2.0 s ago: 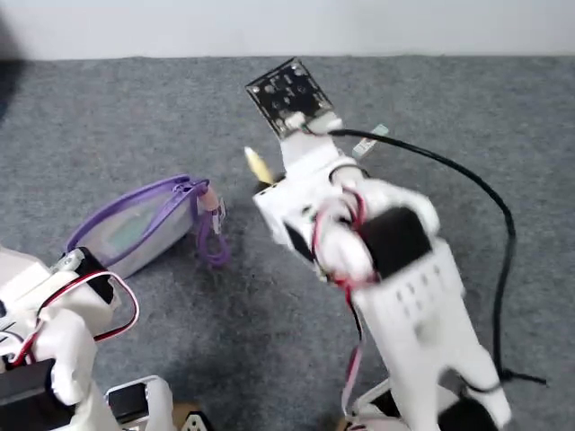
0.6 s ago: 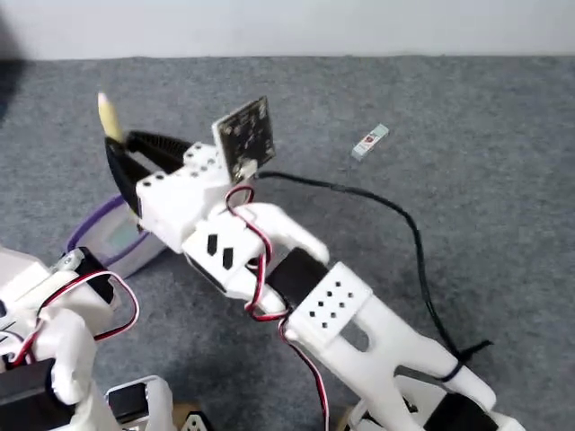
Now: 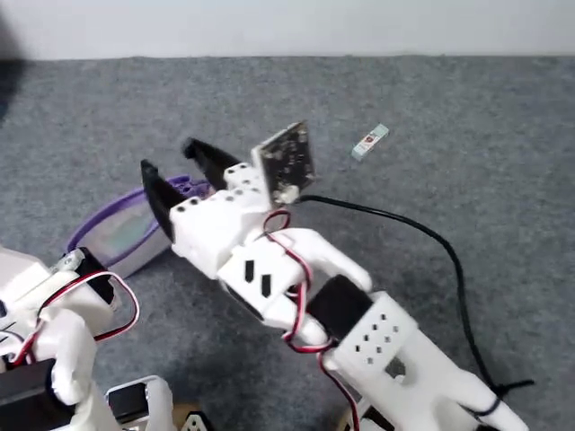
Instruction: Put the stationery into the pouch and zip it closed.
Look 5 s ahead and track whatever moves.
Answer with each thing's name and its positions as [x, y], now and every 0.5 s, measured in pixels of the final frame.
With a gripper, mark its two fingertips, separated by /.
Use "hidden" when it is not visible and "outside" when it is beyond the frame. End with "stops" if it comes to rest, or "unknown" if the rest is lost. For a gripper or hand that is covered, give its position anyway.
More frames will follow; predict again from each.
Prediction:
small pale teal eraser: [370, 142] hidden hidden hidden hidden [363, 175] [350, 180] [344, 193] [339, 206] [339, 203] [340, 199]
left gripper: [77, 251]/[83, 248] [77, 251]/[83, 248] [77, 251]/[83, 248] [77, 251]/[83, 248] [77, 251]/[83, 248] [77, 251]/[83, 248] [77, 251]/[83, 248] [76, 253]/[81, 250] [75, 255]/[80, 252] [68, 257]/[73, 254] [66, 255]/[71, 252]
right gripper: [145, 160]/[188, 141] [217, 155]/[258, 142] [290, 150]/[328, 143] [349, 148]/[385, 145] [354, 153]/[386, 151] [356, 171]/[378, 169] [341, 187]/[357, 185] [336, 197]/[352, 195] [331, 208]/[346, 205] [329, 201]/[345, 197] [329, 195]/[344, 190]

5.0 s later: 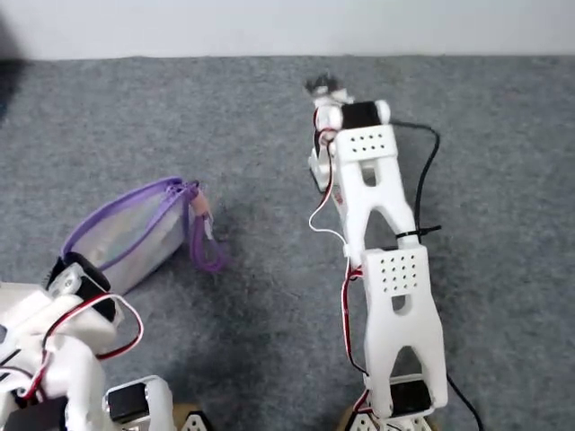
purple-trimmed mesh zipper pouch: [131, 234] [146, 229] [145, 229] [145, 229] [145, 229] [144, 227] [143, 227] [142, 227] stops
cream and pale blue pen: [131, 253] [144, 247] [144, 247] hidden hidden [142, 241] stops
small pale teal eraser: [340, 199] [337, 184] [214, 164] hidden hidden hidden hidden hidden hidden hidden hidden
left gripper: [66, 255]/[71, 252] [85, 245]/[91, 242] stops
right gripper: [329, 195]/[344, 190] [327, 175]/[343, 171] [190, 162]/[219, 144] [158, 178]/[189, 163] [126, 195]/[159, 183] [191, 203]/[221, 190] [202, 206]/[234, 187] [192, 208]/[228, 183] [189, 203]/[222, 180] [191, 194]/[216, 177] [195, 193]/[215, 179]

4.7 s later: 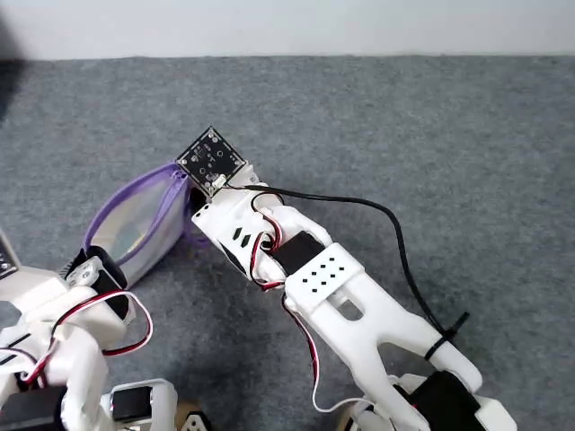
purple-trimmed mesh zipper pouch: [139, 223] [140, 224] [140, 226] [138, 226] [136, 223] [136, 221] [138, 220] [152, 222] [162, 209] [158, 203] [168, 212]
cream and pale blue pen: [139, 242] [139, 242] [139, 242] [138, 242] [137, 240] [137, 238] [137, 238] hidden [198, 235] [199, 225] [202, 238]
orange and black marker: hidden hidden hidden hidden hidden hidden hidden hidden [186, 237] [188, 224] [194, 236]
green and white glue stick: [132, 234] [132, 234] [132, 234] [132, 234] [131, 233] [130, 233] [130, 233] hidden [214, 243] [214, 231] [217, 254]
left gripper: [85, 248]/[91, 246] [85, 248]/[91, 246] [85, 248]/[91, 246] [86, 248]/[91, 246] [87, 247]/[92, 245] [87, 247]/[93, 244] [87, 247]/[93, 244] [93, 253]/[146, 226] [54, 274]/[138, 234] [41, 288]/[120, 242] [56, 255]/[129, 219]
right gripper: [192, 189]/[213, 176] [197, 197]/[217, 182] [192, 204]/[213, 185] [184, 198]/[206, 179] [179, 192]/[205, 171] [180, 185]/[196, 170] [186, 178]/[196, 169] [195, 167]/[205, 157] [185, 136]/[200, 120] [178, 127]/[194, 107] [201, 177]/[215, 160]

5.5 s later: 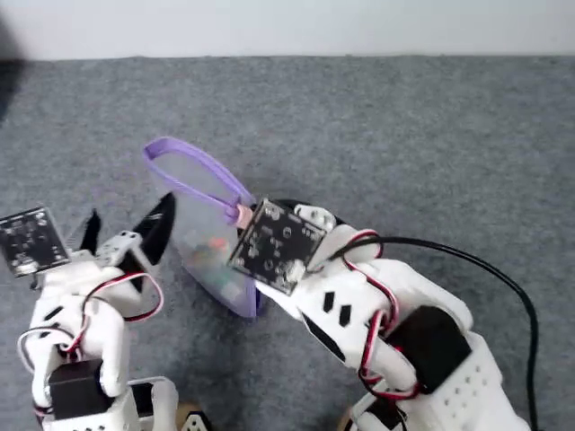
purple-trimmed mesh zipper pouch: [210, 228] [235, 225] [237, 223] [241, 220] [239, 221] [244, 224] [243, 225] [215, 227] [211, 223] [212, 219] [206, 215]
cream and pale blue pen: [211, 256] [229, 253] [233, 255] [236, 254] [231, 254] [234, 256] [234, 256] [222, 261] hidden hidden hidden
small pale teal eraser: [198, 241] [211, 234] [214, 232] [217, 232] [215, 231] [221, 231] [222, 232] hidden hidden hidden hidden
orange and black marker: [205, 251] [221, 244] [224, 244] [228, 244] [225, 244] [229, 245] [229, 246] [217, 255] hidden hidden hidden
left gripper: [94, 208]/[172, 191] [169, 237]/[243, 236] [216, 261]/[288, 275] [234, 260]/[299, 276] [214, 260]/[281, 272] [196, 259]/[267, 275] [193, 255]/[268, 277] [206, 242]/[267, 274] [191, 238]/[260, 254] [184, 232]/[254, 248] [180, 227]/[239, 240]
right gripper: [239, 224]/[253, 206] [279, 233]/[293, 217] [294, 243]/[307, 228] [300, 250]/[315, 238] [301, 255]/[321, 241] [298, 248]/[319, 235] [289, 240]/[310, 226] [262, 249]/[283, 235] [272, 245]/[292, 231] [273, 245]/[294, 231] [269, 249]/[295, 228]

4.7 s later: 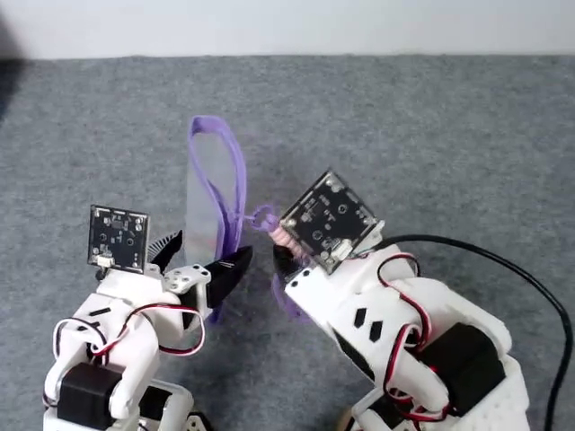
purple-trimmed mesh zipper pouch: [213, 217] [203, 214] [193, 210] [190, 208] [190, 206] [190, 205] [189, 204] [189, 206] [189, 210] [190, 209] [190, 214]
left gripper: [181, 230]/[252, 246] [179, 225]/[232, 237] [177, 221]/[213, 228] [175, 219]/[201, 224] [174, 220]/[194, 224] [173, 220]/[187, 224] [171, 218]/[184, 222] [172, 218]/[189, 223] [173, 220]/[201, 231] [169, 225]/[188, 234] [169, 234]/[186, 237]
right gripper: [274, 245]/[295, 231] [267, 251]/[295, 226] [260, 256]/[295, 221] [241, 257]/[278, 215] [215, 253]/[251, 208] [189, 250]/[224, 201] [186, 240]/[213, 208] [197, 236]/[210, 220] [207, 251]/[221, 235] [213, 242]/[228, 226] [228, 177]/[242, 162]

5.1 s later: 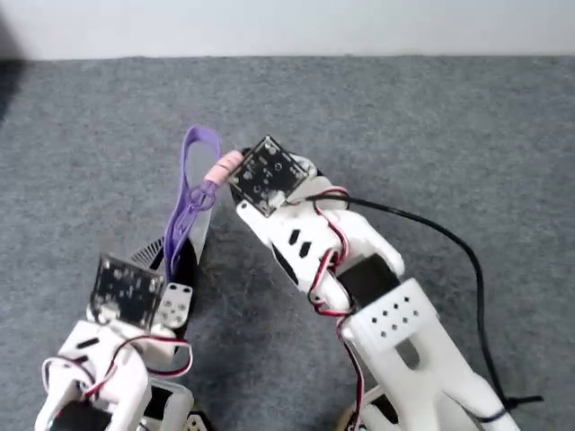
purple-trimmed mesh zipper pouch: [190, 215] [191, 217] [195, 216] [193, 214] [242, 214] [276, 221] [279, 228] stops
small pale teal eraser: hidden hidden hidden hidden [239, 223] [244, 223] [251, 223] stops
left gripper: [169, 236]/[186, 238] [171, 241]/[184, 243] [172, 242]/[187, 244] [172, 240]/[185, 243] [167, 235]/[210, 248] [152, 234]/[216, 248] [138, 239]/[198, 244] [148, 252]/[186, 254] [157, 264]/[175, 264] [166, 274]/[171, 274] [172, 281]/[178, 280]
right gripper: [231, 164]/[245, 149] [236, 128]/[250, 115] [257, 113]/[269, 100] [242, 90]/[254, 77] [287, 92]/[301, 81] [330, 123]/[357, 112] [345, 167]/[387, 157] [351, 212]/[380, 205] [356, 257]/[373, 252] [363, 292]/[372, 289] [371, 308]/[379, 305]

